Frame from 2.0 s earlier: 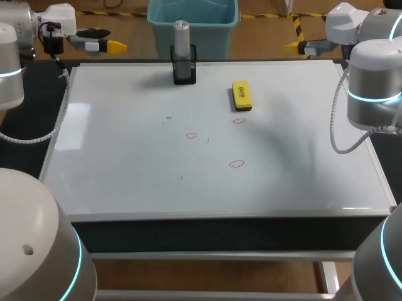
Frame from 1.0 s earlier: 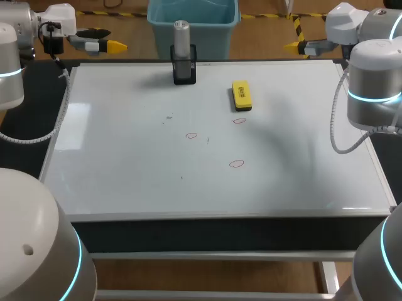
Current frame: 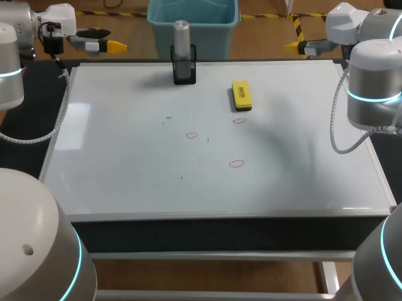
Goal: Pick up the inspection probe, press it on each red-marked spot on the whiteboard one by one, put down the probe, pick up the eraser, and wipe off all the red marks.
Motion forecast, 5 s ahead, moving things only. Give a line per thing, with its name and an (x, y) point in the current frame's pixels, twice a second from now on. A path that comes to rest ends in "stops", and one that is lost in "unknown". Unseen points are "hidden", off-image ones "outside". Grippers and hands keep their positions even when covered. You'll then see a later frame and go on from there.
robot's left gripper: (117, 38) (117, 38) (124, 40) (149, 38) (167, 42) (175, 39) (179, 36) (188, 35) (191, 33) (193, 35) (194, 37)

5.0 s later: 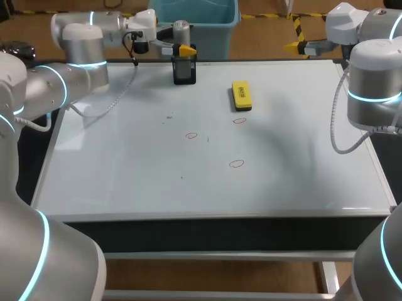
silver cylindrical inspection probe: (183, 50) (187, 50) (184, 43) (182, 33) (176, 26) (160, 35) (149, 50) (146, 62) (146, 65) (147, 66) (147, 68)
robot's left gripper: (194, 37) (196, 38) (193, 31) (192, 19) (187, 8) (170, 22) (157, 43) (155, 51) stops
robot's right gripper: (304, 33) (304, 33) (304, 33) (304, 33) (304, 33) (304, 33) (304, 33) (304, 33) (304, 33) (299, 34) (275, 49)

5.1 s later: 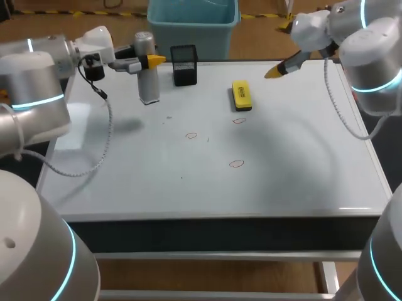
yellow whiteboard eraser: (242, 95) (242, 95) (242, 95) (242, 95) (242, 95) (242, 95) (242, 95) (242, 95) (242, 95) (242, 95) (255, 83)
robot's right gripper: (272, 53) (265, 63) (257, 73) (258, 71) (246, 77) (244, 84) (247, 88) (245, 92) (243, 96) (242, 96) (256, 84)

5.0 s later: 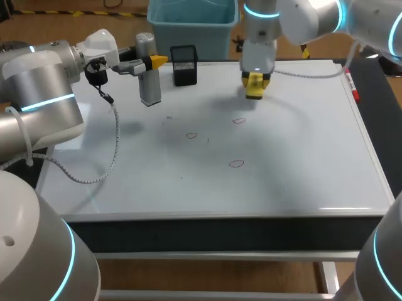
silver cylindrical inspection probe: (148, 69) (148, 69) (148, 69) (148, 69) (164, 77) (183, 86) (190, 95) (188, 103) (193, 106) stops
yellow whiteboard eraser: (255, 83) (288, 85) (311, 91) (319, 94) stops
robot's left gripper: (156, 52) (156, 52) (156, 52) (156, 52) (173, 52) (199, 68) (201, 84) (199, 90) (203, 93) stops
robot's right gripper: (256, 84) (289, 86) (314, 93) (320, 96) stops

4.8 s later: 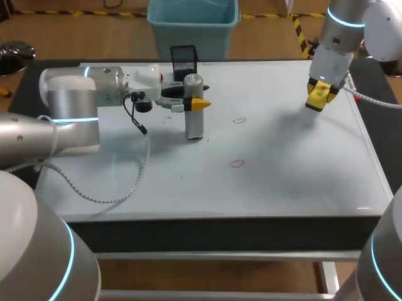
silver cylindrical inspection probe: (194, 106) (193, 106) (174, 93) (153, 90) (133, 87) (124, 85) stops
yellow whiteboard eraser: (320, 95) (320, 95) (320, 95) (320, 95) (320, 95) (292, 104) (246, 118) (209, 129) (186, 134) (186, 134) (201, 127)
robot's left gripper: (204, 94) (204, 94) (182, 80) (145, 74) (131, 70) stops
robot's right gripper: (321, 96) (321, 96) (321, 96) (321, 96) (321, 96) (299, 98) (245, 123) (206, 131) (183, 134) (184, 137) (201, 132)

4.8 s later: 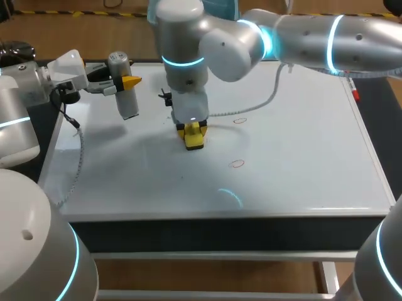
silver cylindrical inspection probe: (124, 85) (124, 85) (124, 85) (124, 85) (124, 85) (124, 85) (124, 85) (147, 79) (185, 71) (215, 73) (230, 80)
yellow whiteboard eraser: (193, 132) (214, 120) (236, 107) (264, 100) (303, 99) (325, 104) stops
robot's left gripper: (131, 70) (131, 70) (131, 70) (131, 70) (131, 70) (131, 70) (131, 70) (155, 65) (195, 59) (226, 59) (247, 68)
robot's right gripper: (193, 135) (208, 129) (225, 112) (265, 97) (304, 101) (325, 107) stops

